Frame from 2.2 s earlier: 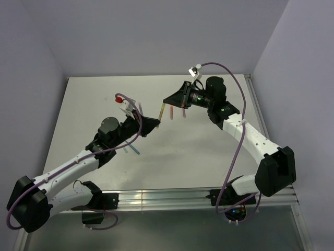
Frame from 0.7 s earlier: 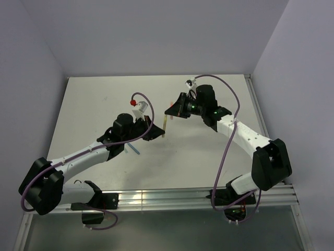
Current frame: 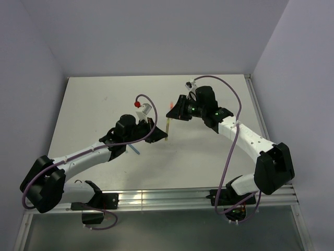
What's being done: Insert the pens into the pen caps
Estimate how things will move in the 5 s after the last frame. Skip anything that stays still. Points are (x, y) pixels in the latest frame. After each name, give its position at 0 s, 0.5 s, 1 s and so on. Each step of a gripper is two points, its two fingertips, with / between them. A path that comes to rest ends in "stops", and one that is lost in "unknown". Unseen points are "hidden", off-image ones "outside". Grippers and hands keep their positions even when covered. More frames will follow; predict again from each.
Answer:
yellow pen with clear cap: (168, 127) (171, 127) (170, 128) (168, 131) (166, 130) (167, 127) (167, 123) (166, 120) (166, 119) hidden hidden
robot's left gripper: (167, 134)/(167, 134) (169, 133)/(169, 133) (169, 133)/(169, 133) (167, 137)/(168, 137) (167, 135)/(170, 136) (169, 132)/(170, 132) (170, 126)/(170, 126) (169, 123)/(170, 123) (168, 121)/(168, 121) (168, 120)/(170, 121) (160, 114)/(169, 118)
robot's right gripper: (166, 116)/(168, 116) (167, 118)/(168, 118) (166, 118)/(167, 118) (163, 123)/(164, 123) (161, 123)/(161, 123) (163, 119)/(164, 120) (163, 113)/(164, 113) (162, 112)/(164, 112) (161, 110)/(163, 110) (161, 111)/(163, 111) (162, 103)/(163, 103)

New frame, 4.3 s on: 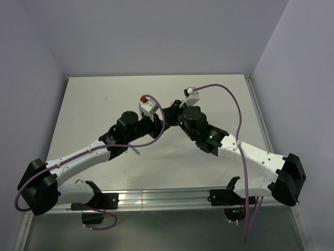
robot's left gripper: (168, 123)/(168, 123) (163, 111)/(171, 116) (150, 118)/(160, 119) (138, 123)/(149, 120) (137, 122)/(147, 119) (138, 124)/(149, 120) (139, 126)/(149, 123) (136, 130)/(147, 125) (122, 138)/(132, 130) (115, 142)/(122, 133) (109, 142)/(116, 132)
robot's right gripper: (162, 112)/(163, 112) (158, 104)/(159, 104) (171, 95)/(172, 95) (193, 102)/(195, 102) (194, 97)/(195, 97) (193, 101)/(195, 101) (193, 101)/(196, 101) (194, 101)/(197, 101) (173, 93)/(176, 93) (142, 125)/(144, 124) (127, 141)/(130, 139)

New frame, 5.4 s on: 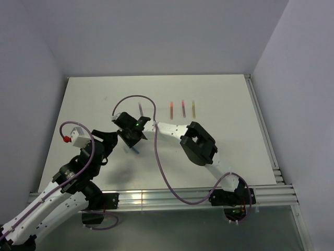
blue pen: (132, 147) (132, 147) (133, 147) hidden hidden (144, 127) (144, 129) (144, 130) (145, 130) stops
robot's left gripper: (108, 142)/(115, 132) (108, 142)/(116, 133) (109, 142)/(116, 133) (110, 142)/(117, 133) (117, 138)/(124, 130) (134, 128)/(142, 124) (138, 126)/(145, 123) (141, 125)/(146, 124) (147, 124)/(147, 124) (148, 123)/(149, 123) (149, 122)/(149, 122)
robot's right gripper: (129, 145)/(132, 143) (129, 146)/(132, 144) (133, 149)/(136, 147) (138, 151)/(139, 150) (148, 138)/(148, 138) (149, 136)/(150, 136) (148, 134)/(148, 134) (147, 136)/(147, 136) (146, 138)/(149, 136) (144, 137)/(146, 136) (144, 137)/(145, 136)

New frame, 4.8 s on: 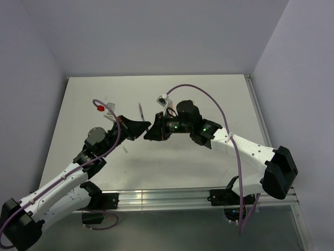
blue pen: (147, 129) (147, 129) (151, 124) (163, 123) (166, 129) (166, 132) stops
robot's left gripper: (149, 122)/(149, 122) (149, 122)/(150, 122) (146, 123)/(148, 122) (128, 126)/(131, 124) (119, 144)/(124, 140) (120, 146)/(125, 142) (122, 146)/(126, 143) (122, 148)/(125, 146) (124, 146)/(127, 144) (125, 145)/(129, 142) (126, 145)/(129, 142)
robot's right gripper: (144, 137)/(145, 136) (144, 137)/(145, 136) (145, 134)/(146, 134) (160, 127)/(161, 127) (164, 138)/(165, 138) (164, 139)/(165, 139) stops

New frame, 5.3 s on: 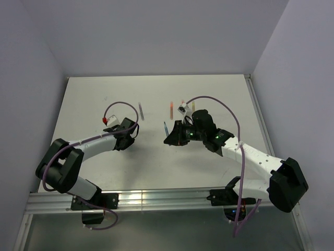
blue pen: (167, 134) (165, 134) (162, 135) (150, 137) (144, 132) (141, 131) (140, 132) (140, 132) (140, 131) (142, 129) (144, 128)
clear light-blue pen cap: hidden hidden (141, 126) (137, 110) (138, 112) (137, 112) (136, 112) (137, 113) (137, 114) (139, 115) (142, 116)
robot's left gripper: (126, 145)/(129, 142) (127, 143)/(128, 143) (140, 124)/(140, 124) (136, 104)/(136, 104) (136, 107)/(136, 107) (136, 108)/(136, 108) (135, 107)/(135, 107) (135, 108)/(136, 108) (136, 109)/(136, 109) (137, 109)/(137, 109) (140, 111)/(140, 111)
robot's right gripper: (165, 141)/(165, 141) (165, 142)/(166, 142) (159, 144)/(160, 143) (147, 146)/(148, 145) (141, 141)/(141, 140) (138, 139)/(138, 139) (137, 141)/(137, 141) (137, 141)/(138, 141) (137, 140)/(138, 139) (139, 137)/(140, 137) (140, 136)/(141, 136)

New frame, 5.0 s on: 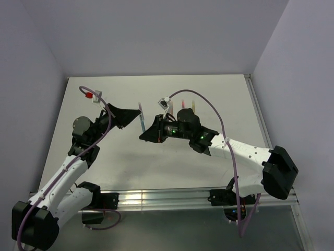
blue pen: (144, 128) (148, 131) (153, 136) (156, 136) (156, 132) (156, 126) (154, 128) (152, 130) (151, 132) stops
clear light-blue pen cap: (141, 116) (147, 120) (152, 124) (154, 124) (154, 120) (155, 114) (152, 116) (150, 118) (148, 120) stops
robot's left gripper: (139, 111)/(140, 111) (147, 115)/(147, 115) (152, 121)/(152, 121) (153, 123)/(153, 123) (152, 123)/(156, 125) (142, 116)/(152, 119) (148, 114)/(157, 118) (150, 116)/(157, 120) (151, 116)/(153, 117) (152, 121)/(153, 122) (154, 121)/(154, 122)
robot's right gripper: (140, 136)/(141, 136) (144, 139)/(145, 139) (150, 143)/(151, 143) (153, 145)/(154, 144) (153, 136)/(153, 135) (151, 136)/(152, 136) (148, 142)/(149, 141) (147, 140)/(148, 140) (147, 141)/(147, 140) (147, 143)/(148, 142) (150, 142)/(150, 141)

